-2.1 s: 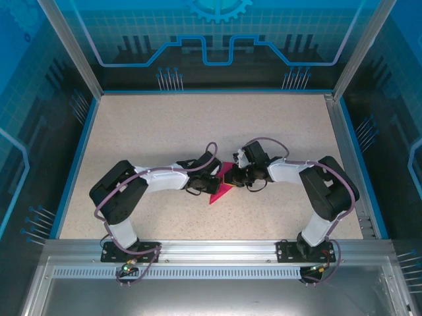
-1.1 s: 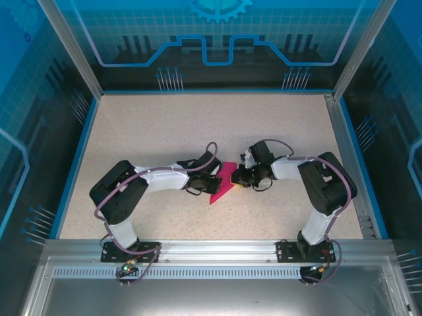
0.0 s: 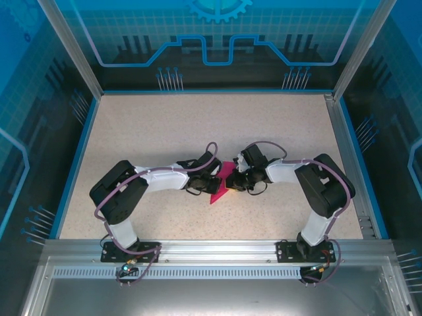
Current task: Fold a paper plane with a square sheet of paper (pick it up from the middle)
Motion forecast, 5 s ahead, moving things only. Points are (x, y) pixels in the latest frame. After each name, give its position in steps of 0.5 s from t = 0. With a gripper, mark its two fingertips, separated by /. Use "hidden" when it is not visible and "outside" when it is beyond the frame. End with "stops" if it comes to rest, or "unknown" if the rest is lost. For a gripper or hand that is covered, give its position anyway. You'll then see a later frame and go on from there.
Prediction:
robot's left gripper: (215, 188)/(215, 188) (215, 188)/(215, 188) (215, 188)/(215, 188) (212, 182)/(219, 184) (220, 191)/(222, 191) (217, 197)/(219, 196) (214, 198)/(216, 198) (217, 194)/(219, 194) (218, 201)/(220, 200) (210, 204)/(212, 203) (205, 203)/(207, 202)

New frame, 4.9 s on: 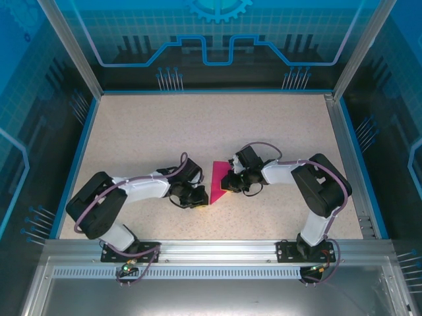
robot's left gripper: (204, 205)/(207, 204) (216, 192)/(218, 192) (214, 195)/(215, 195) (214, 195)/(215, 195) (214, 195)/(215, 195) (214, 195)/(215, 195) (214, 195)/(215, 195) (214, 195)/(215, 194) (214, 194)/(215, 194) (211, 192)/(215, 191) (213, 185)/(215, 184)
robot's right gripper: (222, 188)/(223, 189) (221, 188)/(223, 188) (220, 186)/(222, 187) (221, 192)/(222, 192) (219, 194)/(220, 195) (218, 196)/(219, 196) (222, 191)/(223, 191) (225, 187)/(226, 187) (234, 178)/(235, 179) (235, 177)/(240, 180) (231, 179)/(236, 182)

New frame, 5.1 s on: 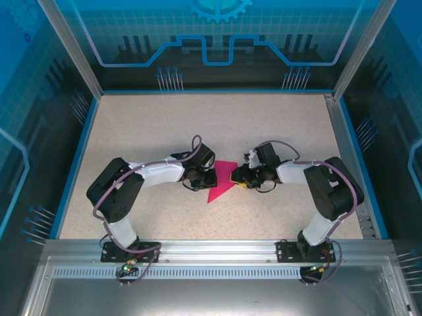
robot's left gripper: (213, 185)/(214, 185) (211, 187)/(212, 186) (208, 184)/(216, 184) (209, 193)/(220, 196) (210, 194)/(221, 198) (210, 193)/(217, 196) (210, 193)/(215, 195) (211, 193)/(213, 194) (210, 194)/(211, 194) (208, 191)/(209, 191) (208, 191)/(214, 191)
robot's right gripper: (230, 180)/(236, 182) (228, 180)/(233, 183) (226, 178)/(230, 180) (225, 176)/(229, 178) (225, 176)/(228, 178) (225, 176)/(228, 178) (224, 176)/(228, 178) (225, 176)/(228, 178) (230, 170)/(234, 172) (228, 173)/(233, 175) (217, 176)/(222, 178)

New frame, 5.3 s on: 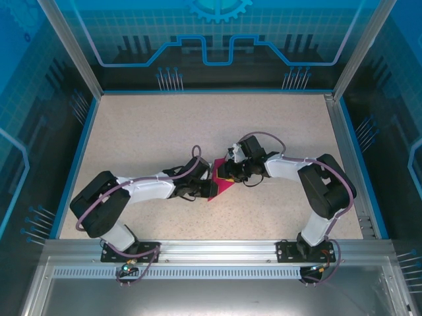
robot's left gripper: (210, 191)/(216, 192) (208, 191)/(212, 192) (212, 191)/(213, 191) (212, 191)/(217, 193) (212, 191)/(214, 192) (215, 193)/(215, 193) (218, 192)/(218, 193) (218, 193)/(219, 193) (217, 193)/(219, 193) stops

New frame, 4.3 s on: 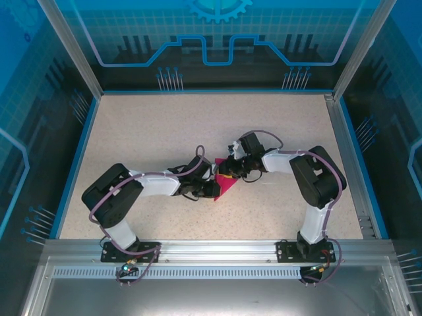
robot's left gripper: (216, 193)/(219, 193) (215, 193)/(216, 193) (213, 192)/(213, 192) (213, 192)/(213, 192) (212, 192)/(214, 192) (212, 193)/(213, 192) (211, 194)/(212, 194) (211, 194)/(211, 194) (211, 195)/(211, 195) (210, 197)/(211, 196) (205, 202)/(209, 201)

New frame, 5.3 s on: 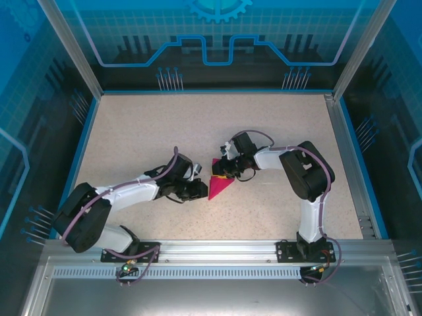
robot's left gripper: (205, 195)/(208, 195) (215, 187)/(218, 186) (214, 193)/(216, 192) (207, 201)/(209, 200) (214, 185)/(217, 184) (216, 192)/(216, 192) stops
robot's right gripper: (212, 175)/(215, 176) (212, 175)/(215, 176) (212, 175)/(215, 176) (212, 175)/(215, 176) (211, 175)/(215, 176) (211, 174)/(215, 176) (216, 167)/(216, 167) (214, 178)/(215, 179) (214, 178)/(215, 178) (219, 167)/(221, 167) (219, 165)/(221, 166)

